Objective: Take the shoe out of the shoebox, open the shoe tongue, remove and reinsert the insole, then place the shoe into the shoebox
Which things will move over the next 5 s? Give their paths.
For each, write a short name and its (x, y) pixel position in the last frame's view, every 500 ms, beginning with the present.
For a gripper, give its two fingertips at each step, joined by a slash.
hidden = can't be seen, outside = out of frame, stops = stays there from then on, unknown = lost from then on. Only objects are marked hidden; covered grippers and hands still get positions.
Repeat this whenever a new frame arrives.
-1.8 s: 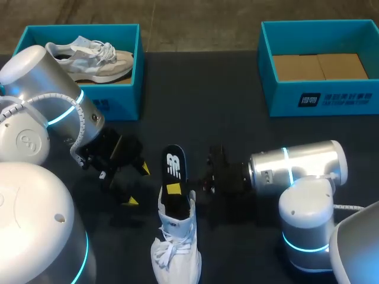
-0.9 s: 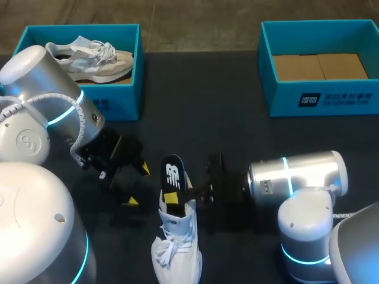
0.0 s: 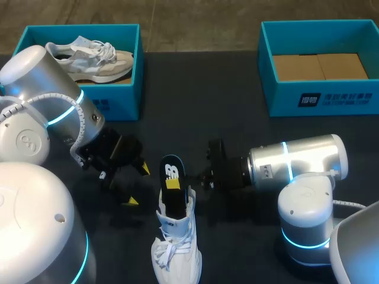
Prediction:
black insole: (175, 208) (175, 213) (175, 220) (176, 219) (177, 220) (177, 222) (177, 226) (178, 226) (179, 226) (178, 228) (177, 230)
robot's right gripper: (167, 185)/(167, 185) (167, 192)/(167, 191) (167, 200)/(168, 200) (165, 195)/(169, 192) (168, 186)/(168, 185) (168, 192)/(168, 192) (168, 200)/(169, 200) (165, 195)/(170, 193) (165, 189)/(169, 186) (171, 189)/(172, 189) (167, 196)/(167, 196)

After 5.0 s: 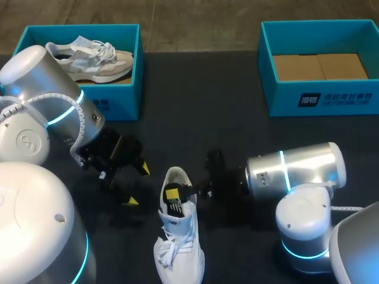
robot's left gripper: (145, 176)/(136, 203) (145, 176)/(136, 203) (145, 176)/(136, 203) (145, 176)/(136, 203) (145, 176)/(136, 203) (145, 176)/(136, 203) (140, 174)/(130, 201) (122, 161)/(103, 187) (102, 142)/(81, 167) (100, 139)/(79, 164) (90, 133)/(66, 157)
robot's right gripper: (167, 196)/(167, 196) (163, 193)/(170, 187) (162, 191)/(170, 183) (167, 188)/(178, 178) (179, 186)/(195, 176) (186, 176)/(205, 169) (182, 171)/(203, 166) (173, 172)/(196, 166) (173, 172)/(181, 169) (176, 173)/(176, 173) (177, 174)/(177, 174)

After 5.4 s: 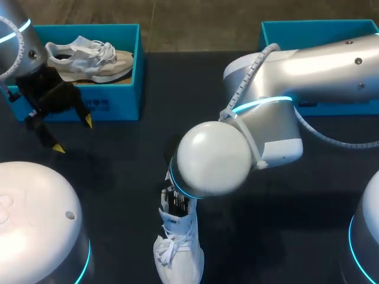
robot's right gripper: (182, 181)/(182, 181) (181, 185)/(181, 185) (180, 188)/(180, 188) (174, 192)/(174, 192) (182, 188)/(182, 188) (184, 192)/(184, 192) (186, 194)/(186, 194) (187, 192)/(187, 192) (188, 189)/(188, 189) (184, 197)/(184, 197) (184, 195)/(184, 195)

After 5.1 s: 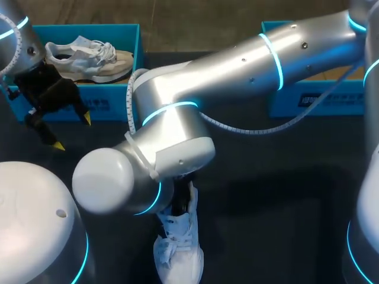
robot's right gripper: (184, 194)/(184, 194) (185, 191)/(185, 191) (183, 200)/(183, 200) (178, 203)/(178, 203) (183, 202)/(183, 202) (179, 210)/(187, 206) (164, 216)/(194, 203) (160, 219)/(191, 205) (156, 222)/(188, 206) (151, 225)/(184, 209) (155, 226)/(188, 207)

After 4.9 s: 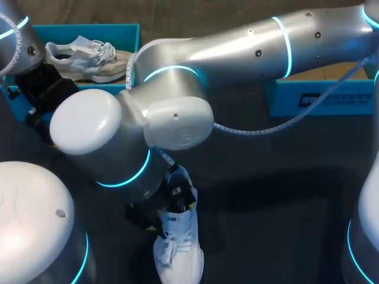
robot's right gripper: (156, 226)/(188, 208) (160, 233)/(192, 212) (166, 240)/(199, 218) (171, 251)/(192, 235) (172, 252)/(183, 243) (169, 235)/(179, 226) (170, 221)/(181, 215) (172, 216)/(183, 211) (168, 219)/(179, 212) (171, 221)/(180, 215) (169, 215)/(176, 210)

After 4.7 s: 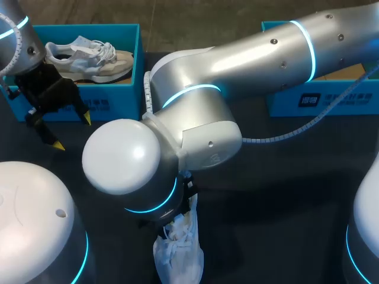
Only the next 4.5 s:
robot's right gripper: (173, 220)/(181, 214) (168, 211)/(176, 207) (171, 207)/(179, 202) (171, 204)/(179, 200) (168, 187)/(182, 181) (161, 175)/(196, 166) (171, 180)/(199, 157) (178, 179)/(194, 149) (174, 184)/(183, 154) (178, 186)/(185, 157)

